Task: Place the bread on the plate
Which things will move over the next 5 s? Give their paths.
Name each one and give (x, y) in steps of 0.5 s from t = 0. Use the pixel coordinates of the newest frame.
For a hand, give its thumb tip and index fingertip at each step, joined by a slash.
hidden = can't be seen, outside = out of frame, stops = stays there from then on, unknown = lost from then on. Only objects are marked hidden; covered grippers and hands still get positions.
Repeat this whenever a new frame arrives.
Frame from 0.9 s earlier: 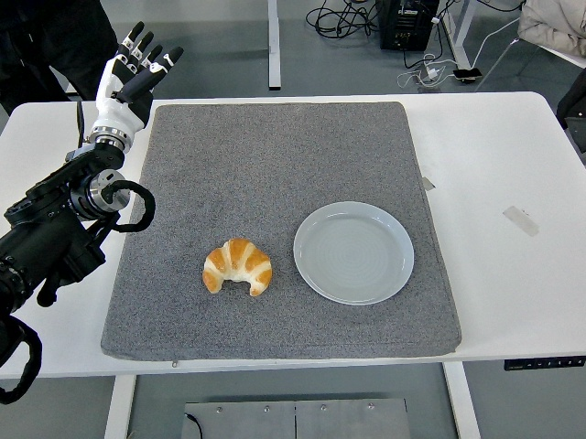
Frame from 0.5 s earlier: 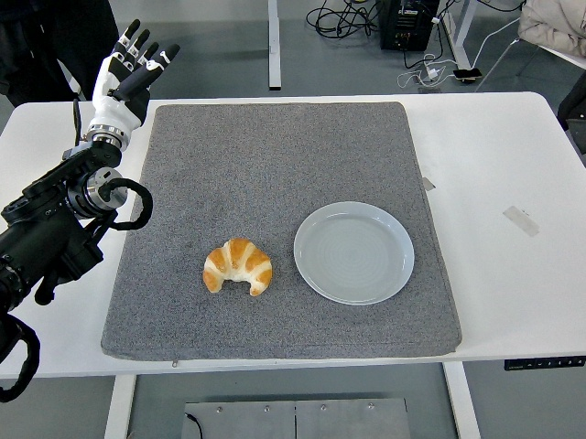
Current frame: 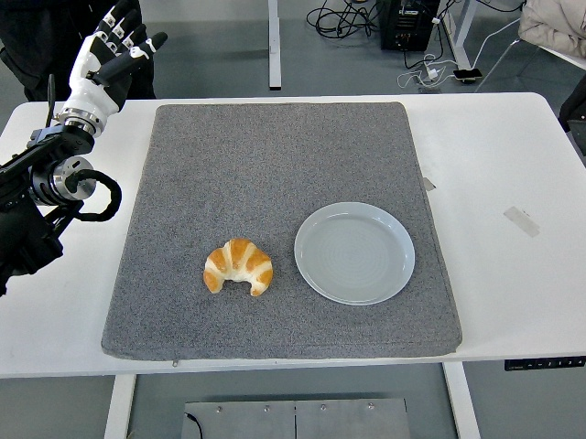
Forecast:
white and black robot hand: (165, 36)/(125, 1) (188, 61)/(157, 5) (204, 105)/(188, 31) (207, 175)/(215, 95) (209, 228)/(235, 151) (212, 258)/(250, 184) (209, 278)/(255, 209) (219, 286)/(267, 219) (230, 289)/(275, 227) (237, 285)/(272, 240) (242, 281)/(267, 253)

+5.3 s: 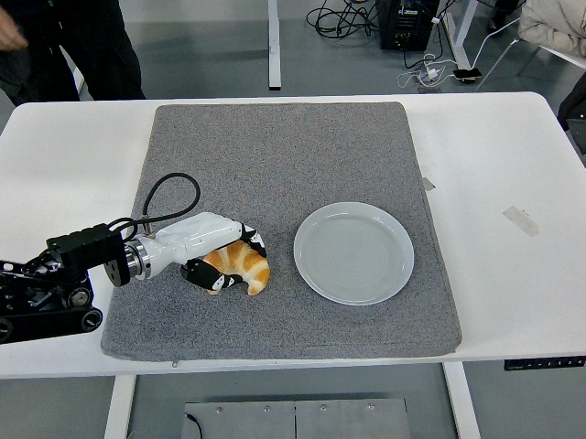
croissant: (236, 266) (248, 203) (280, 171) (327, 190) (339, 225) (341, 247) (341, 252) (345, 251) (348, 243) stops
white and black robot hand: (242, 279)/(265, 256) (254, 216)/(278, 190) (286, 185)/(312, 159) (332, 203)/(360, 181) (343, 236)/(371, 217) (344, 256)/(371, 240) (345, 261)/(371, 244) (346, 266)/(381, 235) (346, 261)/(396, 196) (369, 198)/(396, 109) (282, 63)/(235, 0)

